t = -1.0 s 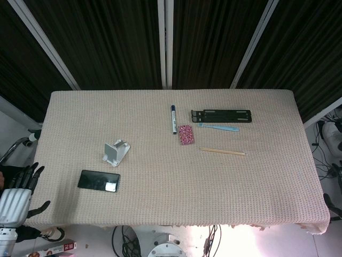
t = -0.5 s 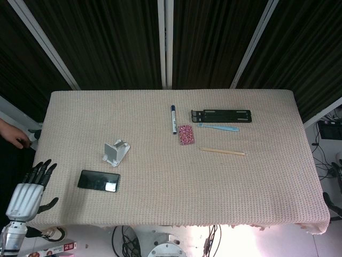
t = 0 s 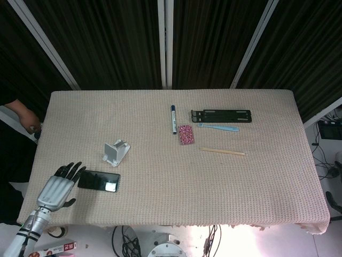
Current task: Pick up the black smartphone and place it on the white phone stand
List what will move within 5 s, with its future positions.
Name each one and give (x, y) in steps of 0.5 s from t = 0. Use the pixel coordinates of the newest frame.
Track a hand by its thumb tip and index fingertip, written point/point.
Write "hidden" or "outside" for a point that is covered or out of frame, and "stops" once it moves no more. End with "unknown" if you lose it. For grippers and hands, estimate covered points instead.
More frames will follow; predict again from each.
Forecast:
black smartphone: (99, 181) (99, 181) (99, 181) (99, 181) (99, 182) (100, 182) (96, 180) (87, 166) (80, 150) (96, 145) (105, 144)
left robot hand: (75, 199)/(85, 167) (91, 197)/(102, 167) (100, 195)/(110, 169) (102, 194)/(112, 170) (102, 192)/(111, 172) (103, 192)/(111, 172) (101, 191)/(106, 170) (91, 176)/(92, 155) (88, 157)/(76, 139) (104, 151)/(92, 134) (112, 149)/(101, 134)
right robot hand: (327, 192)/(336, 162) (329, 193)/(338, 164) (333, 193)/(341, 168) (335, 193)/(341, 168) (335, 193)/(341, 168) (335, 193)/(341, 168) (334, 194)/(341, 168) (333, 193)/(341, 166) (330, 193)/(337, 163) (328, 193)/(333, 164) (331, 193)/(338, 164)
human hand: (31, 133)/(37, 132) (33, 154)/(37, 150) outside outside outside outside outside outside outside outside outside

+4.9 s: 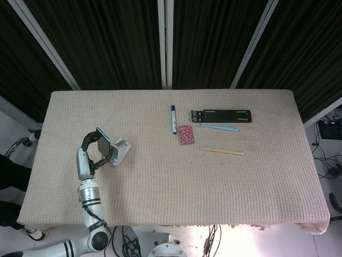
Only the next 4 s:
black smartphone: (104, 144) (107, 145) (110, 146) (108, 145) (110, 146) (111, 146) (112, 145) stops
left robot hand: (112, 149)/(100, 134) (114, 148)/(104, 135) (118, 150)/(107, 137) (117, 148)/(105, 135) (118, 149)/(107, 137) (119, 149)/(108, 137) (120, 150)/(109, 137) (123, 152)/(113, 137) (122, 152)/(106, 132)

